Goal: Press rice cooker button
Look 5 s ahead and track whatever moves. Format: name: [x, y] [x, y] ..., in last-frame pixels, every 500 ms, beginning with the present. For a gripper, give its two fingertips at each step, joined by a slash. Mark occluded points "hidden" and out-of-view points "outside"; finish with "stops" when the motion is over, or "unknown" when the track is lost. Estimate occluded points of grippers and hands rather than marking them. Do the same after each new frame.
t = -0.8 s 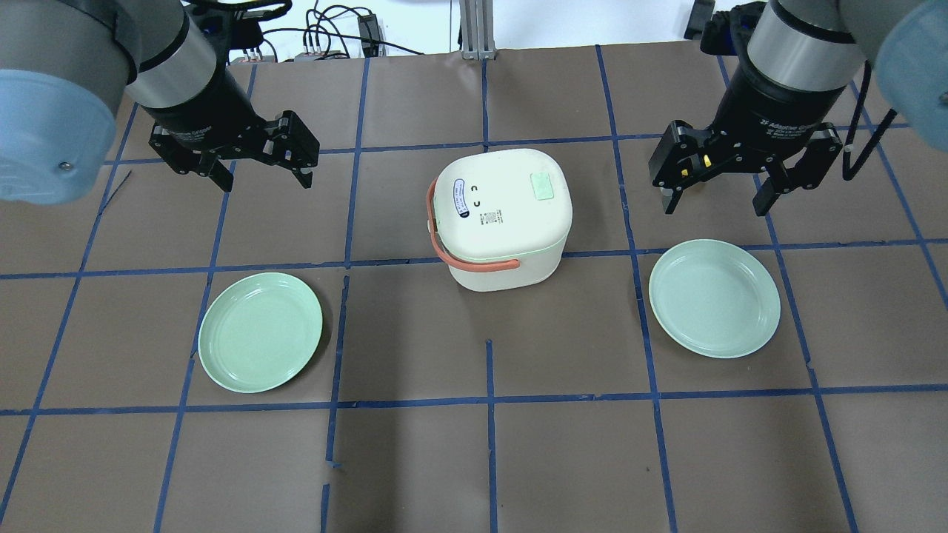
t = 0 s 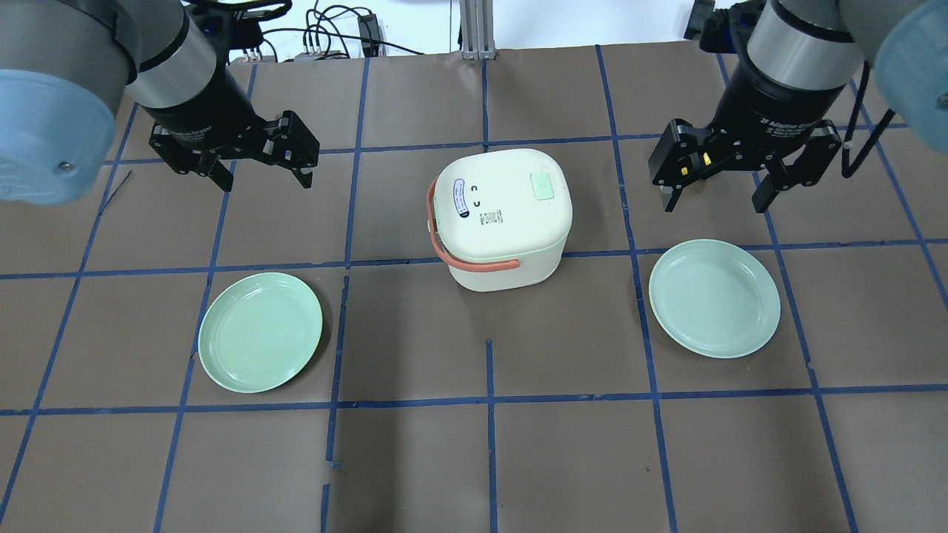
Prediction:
robot's right gripper: [672, 204]/[756, 205] [660, 193]/[742, 195] [626, 166]/[703, 167] [560, 173]/[606, 172] [556, 159]/[556, 159] [544, 175]/[544, 175] [547, 186]/[548, 186] [547, 186]/[547, 186] [546, 188]/[546, 188] [549, 174]/[553, 174] [547, 126]/[597, 124]

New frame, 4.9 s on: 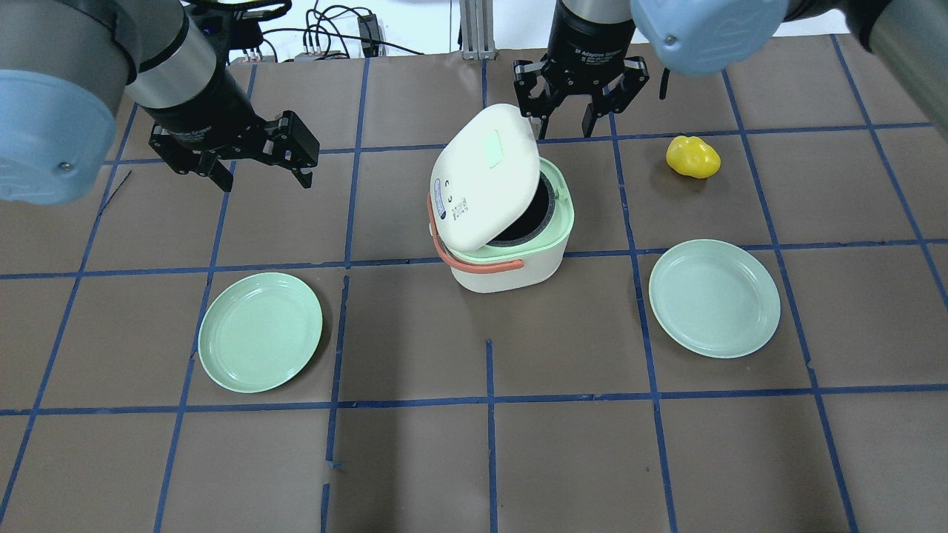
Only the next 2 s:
robot's right gripper: [546, 135]/[585, 134] [571, 119]/[653, 112] [621, 153]/[707, 145] [676, 183]/[764, 180] [674, 171]/[760, 169]

